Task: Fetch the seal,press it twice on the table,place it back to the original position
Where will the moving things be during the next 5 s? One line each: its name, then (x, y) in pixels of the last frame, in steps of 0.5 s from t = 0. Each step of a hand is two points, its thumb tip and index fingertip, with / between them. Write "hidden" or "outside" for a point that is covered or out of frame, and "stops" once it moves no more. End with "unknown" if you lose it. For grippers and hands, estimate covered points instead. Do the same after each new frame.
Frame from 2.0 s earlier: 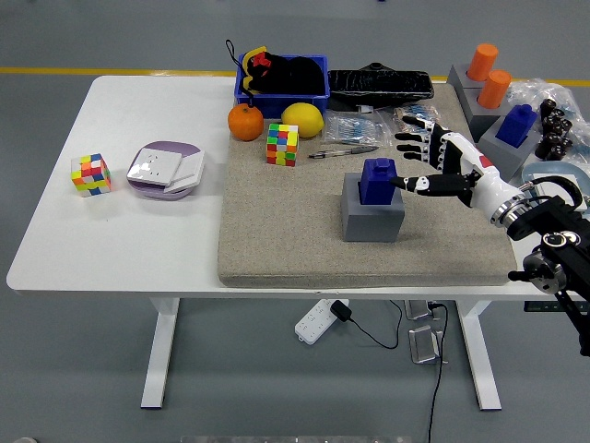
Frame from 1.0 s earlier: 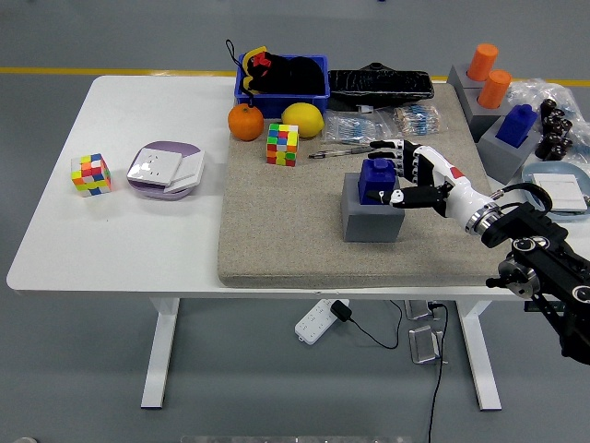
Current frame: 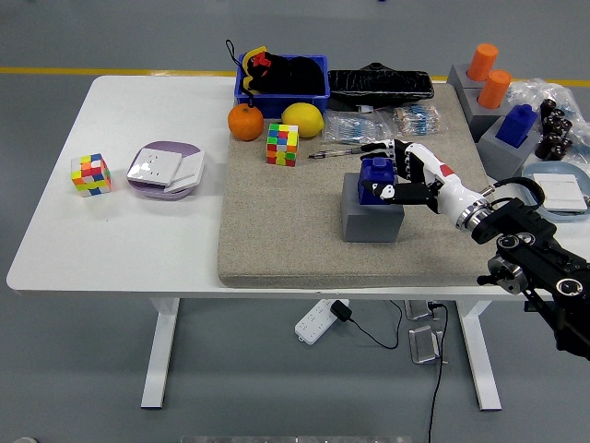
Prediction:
blue block seal: (376, 181) (375, 180) (373, 177) (381, 150) (428, 149) (450, 170) (449, 198) (447, 213) (442, 197) (406, 151) (367, 169)
right robot hand: (363, 185)/(361, 149) (360, 184)/(358, 151) (358, 178)/(356, 150) (364, 152)/(362, 125) (411, 150)/(412, 122) (434, 169)/(436, 143) (433, 195)/(436, 171) (431, 209)/(434, 186) (427, 195)/(430, 173) (390, 151)/(391, 125) (351, 171)/(348, 143)

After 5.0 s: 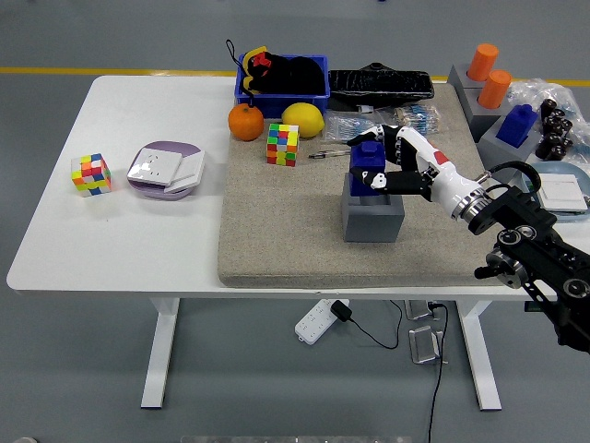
blue block seal: (367, 169) (368, 178) (373, 175) (379, 175) (375, 181) stops
right robot hand: (351, 171)/(348, 143) (352, 180)/(348, 154) (357, 177)/(353, 151) (363, 176)/(360, 151) (360, 185)/(356, 160) (360, 185)/(358, 161) (361, 185)/(357, 149) (359, 196)/(357, 141) (368, 185)/(372, 125) (422, 153)/(438, 102) (481, 171)/(500, 113)

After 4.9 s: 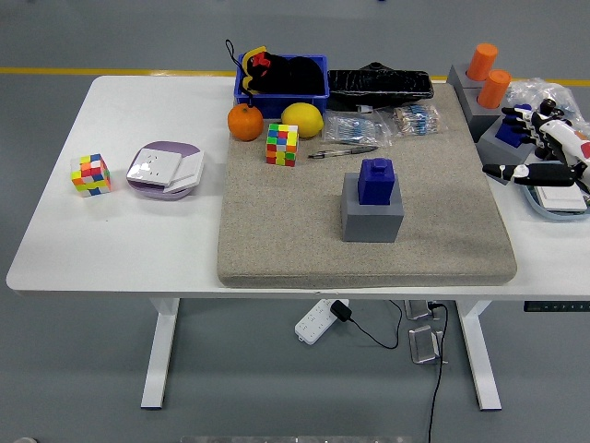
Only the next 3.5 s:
right robot hand: (483, 169)/(503, 110) (472, 177)/(489, 126) (471, 178)/(486, 141) (468, 180)/(482, 155) (465, 181)/(479, 157) (467, 178)/(480, 152) (464, 176)/(477, 150) (459, 178)/(472, 152)

